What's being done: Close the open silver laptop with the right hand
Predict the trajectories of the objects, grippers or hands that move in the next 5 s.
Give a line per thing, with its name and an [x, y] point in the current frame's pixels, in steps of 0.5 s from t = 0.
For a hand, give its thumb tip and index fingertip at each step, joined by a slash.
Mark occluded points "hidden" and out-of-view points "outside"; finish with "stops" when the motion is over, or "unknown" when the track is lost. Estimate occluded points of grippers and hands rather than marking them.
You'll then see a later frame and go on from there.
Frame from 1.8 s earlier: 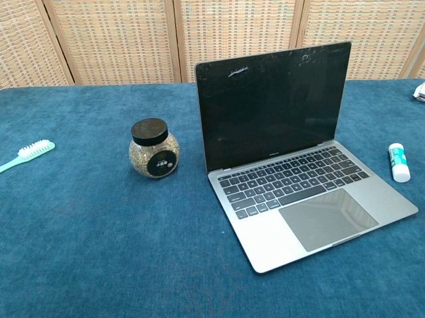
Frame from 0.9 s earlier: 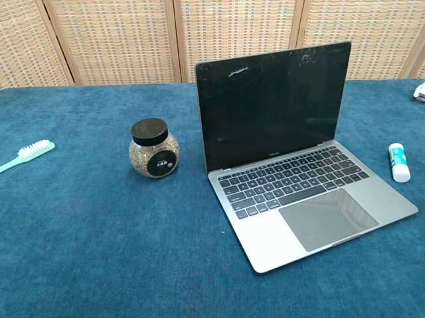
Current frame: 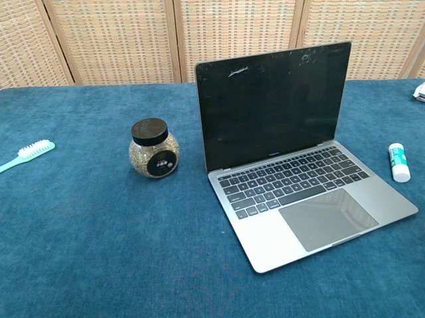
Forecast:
silver laptop: [292, 156] [292, 156] [292, 156] [292, 156] [292, 156] [292, 156] [293, 157] [294, 157] [297, 158] [300, 160] [302, 163]
right robot hand: outside outside [361, 21]/[308, 17] [333, 19]/[295, 28] [307, 21]/[276, 36] [293, 28]/[265, 43] [291, 30]/[270, 50] [294, 32]/[279, 55] [310, 36]/[296, 59] [329, 41]/[315, 64] [347, 49]/[332, 72]

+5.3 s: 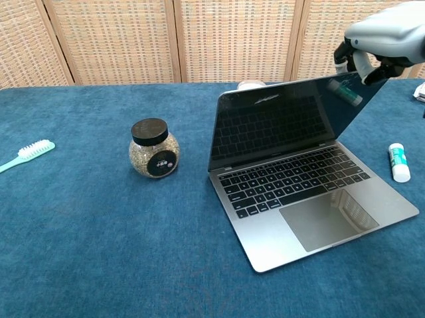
silver laptop: [303, 166] [305, 170] [306, 177] [307, 191] [308, 194] [309, 194] [308, 195] stops
right robot hand: [359, 53]/[343, 76] [380, 60]/[364, 83] [401, 68]/[384, 93] [400, 95]/[382, 123] [413, 109]/[391, 137] [410, 129]/[388, 156] [400, 150]/[380, 176] [392, 175]/[375, 200] [386, 187]/[370, 211] [394, 177]/[377, 201] [416, 133]/[391, 156]

